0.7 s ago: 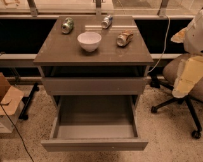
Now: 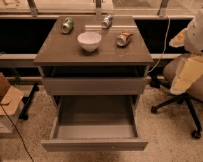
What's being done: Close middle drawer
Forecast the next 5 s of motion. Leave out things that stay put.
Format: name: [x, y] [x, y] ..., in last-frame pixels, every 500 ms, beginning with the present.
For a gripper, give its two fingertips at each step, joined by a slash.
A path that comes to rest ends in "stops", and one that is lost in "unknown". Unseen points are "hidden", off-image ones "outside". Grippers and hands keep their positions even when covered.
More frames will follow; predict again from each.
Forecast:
robot gripper: [170, 44]/[175, 92] [166, 64]/[169, 91] [161, 85]/[163, 90] [159, 92]/[160, 97] [154, 100]/[156, 104] [149, 112]/[150, 117] [146, 119]/[147, 125] [143, 125]/[145, 131] [140, 133]/[141, 141] [134, 141]/[135, 146] [133, 146]/[134, 150]

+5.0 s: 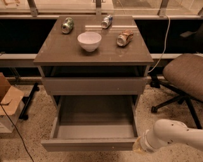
gray drawer: [95, 123] [95, 123] [95, 120] [95, 115] [95, 113] [95, 112] [95, 112] [95, 109] [95, 105] [95, 103] [95, 103]
robot gripper: [133, 146]/[134, 150] [133, 148]/[134, 152] [131, 146]/[132, 150] [127, 141]/[128, 145] [125, 138]/[125, 141] [123, 135]/[123, 137] [118, 129]/[119, 132] [116, 124]/[116, 127] [114, 121]/[115, 124] [113, 119]/[114, 122] [113, 119]/[113, 122]

